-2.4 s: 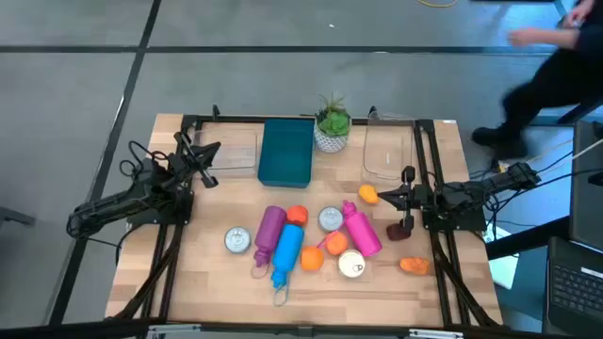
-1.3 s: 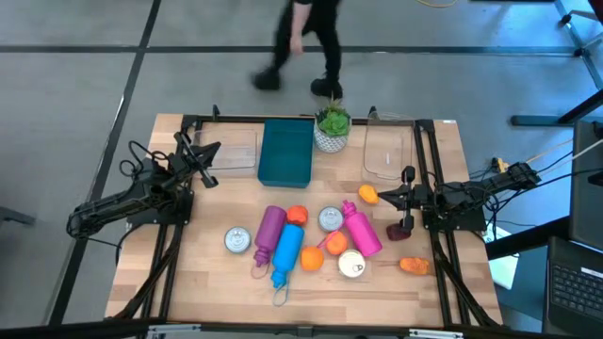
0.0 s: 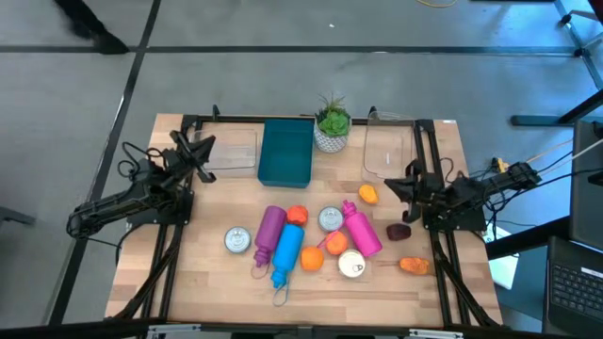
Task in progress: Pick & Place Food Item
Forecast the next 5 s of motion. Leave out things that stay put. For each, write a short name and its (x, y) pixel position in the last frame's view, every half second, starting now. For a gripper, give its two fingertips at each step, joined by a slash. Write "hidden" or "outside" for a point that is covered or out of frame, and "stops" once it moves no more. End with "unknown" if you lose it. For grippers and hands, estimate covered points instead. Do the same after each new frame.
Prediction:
pink bottle: (361, 230) (361, 230) (361, 230) (361, 230) (361, 230) (361, 230) (361, 230) (361, 230) (363, 229) (363, 227) (362, 218)
robot's left gripper: (218, 136)/(218, 136) (220, 135)/(220, 135) (234, 143)/(234, 143) (257, 161)/(258, 166) (268, 179)/(268, 185) (265, 187)/(265, 192) (264, 197)/(264, 202) (263, 204)/(263, 209) stops
robot's right gripper: (385, 181)/(385, 180) (363, 169)/(363, 168) (341, 158)/(341, 158) (352, 171)/(354, 166) (367, 195)/(371, 190) (368, 219)/(373, 214) (363, 228)/(372, 221) (354, 235)/(368, 223) (356, 237)/(370, 225) (357, 237)/(366, 229) (357, 223)/(366, 214)

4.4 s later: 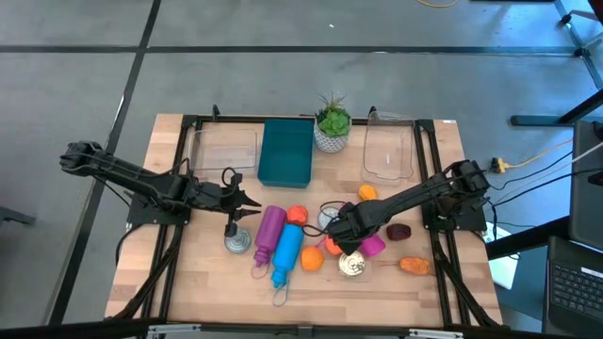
pink bottle: (363, 229) (362, 219) (363, 184) (370, 150) (374, 137) (377, 128) (381, 119) (381, 118) (381, 119) (378, 137) (376, 152)
robot's right gripper: (358, 238)/(367, 229) (354, 228)/(363, 218) (357, 189)/(367, 180) (361, 157)/(373, 150) (375, 125)/(389, 120) (381, 107)/(395, 107) (380, 111)/(392, 114) (382, 115)/(394, 118) (378, 112)/(390, 116) stops

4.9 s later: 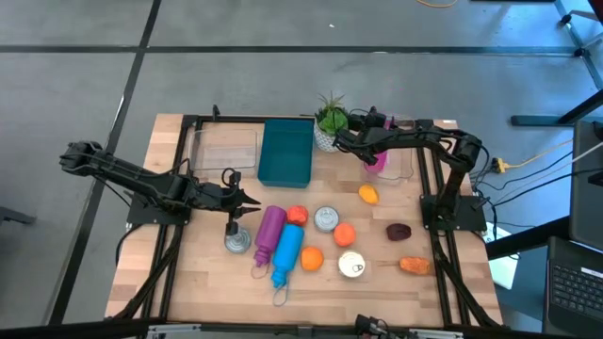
silver can: (237, 240) (237, 240) (237, 240) (237, 240) (237, 240) (238, 241) (238, 243) (241, 255) (245, 272) stops
robot's left gripper: (262, 203)/(262, 208) (261, 202)/(261, 207) (262, 202)/(262, 206) (262, 202)/(262, 207) (257, 233)/(254, 239) (241, 226)/(235, 241) (236, 228)/(230, 248) (226, 237)/(220, 257) (233, 239)/(226, 259) (253, 268)/(240, 288) (249, 258)/(240, 278)
robot's right gripper: (375, 112)/(393, 117) (376, 109)/(394, 116) (356, 115)/(377, 111) (313, 185)/(321, 169) (323, 205)/(331, 189) (331, 209)/(338, 192) stops

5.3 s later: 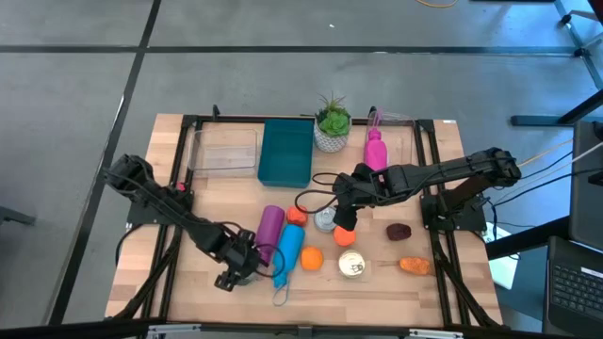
purple bottle: (269, 234) (269, 233) (269, 232) (269, 228) (271, 221) stops
silver can: (244, 271) (241, 272) (238, 271) (236, 267) (239, 259) (238, 258) (237, 259) (237, 253) stops
robot's left gripper: (249, 257)/(240, 277) (247, 257)/(239, 275) (241, 257)/(236, 267) (239, 250)/(236, 256) (244, 245)/(242, 249) (242, 245)/(241, 247) (241, 246)/(241, 246) (238, 240)/(238, 240) (245, 230)/(245, 230) (255, 229)/(255, 229) (261, 233)/(262, 244)
robot's right gripper: (335, 207)/(343, 190) (335, 207)/(343, 190) (335, 207)/(343, 190) (335, 207)/(343, 190) (335, 207)/(343, 190) (335, 207)/(343, 190) (335, 207)/(343, 190) (335, 207)/(343, 190) (336, 209)/(343, 192) (338, 217)/(345, 199) (341, 222)/(348, 204)

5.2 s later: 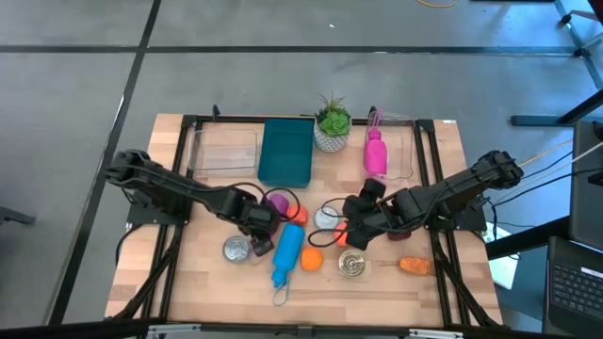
purple bottle: (271, 221) (274, 221) (277, 220) (282, 219) (283, 216) (283, 215) (283, 215) (283, 214) (282, 213) (281, 211) (280, 208)
blue bottle: (287, 253) (289, 254) (292, 254) (299, 257) stops
orange fruit: (312, 258) (312, 258) (315, 258) (323, 263) (323, 268) stops
robot's left gripper: (260, 230)/(266, 241) (257, 237)/(267, 246) (272, 236)/(282, 245) (280, 245)/(289, 253) (283, 241)/(291, 248) (285, 240)/(288, 247) (292, 226)/(285, 233) (295, 224)/(286, 233) stops

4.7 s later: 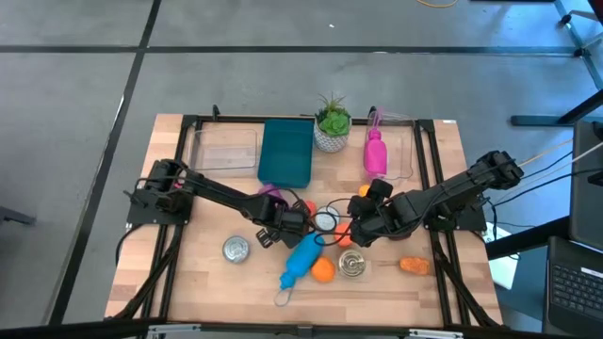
purple bottle: (281, 210) (280, 207) (280, 205) (291, 189) (307, 154) (296, 118) (297, 109) (293, 110) (297, 102) (328, 102) (358, 104)
robot's left gripper: (298, 225)/(287, 233) (296, 226)/(286, 234) (298, 220)/(287, 228) (307, 198)/(299, 209) (309, 144)/(308, 160) (304, 100)/(307, 118) (298, 90)/(306, 103) (292, 92)/(300, 103) (292, 87)/(300, 97) (334, 73)/(340, 85) (363, 69)/(368, 78)
robot's right gripper: (354, 217)/(361, 200) (354, 217)/(361, 200) (354, 217)/(361, 200) (354, 217)/(361, 200) (354, 218)/(361, 201) (354, 220)/(362, 202) (355, 221)/(362, 203) (355, 224)/(363, 207) (356, 225)/(363, 207) (354, 223)/(362, 206) (357, 230)/(364, 212)

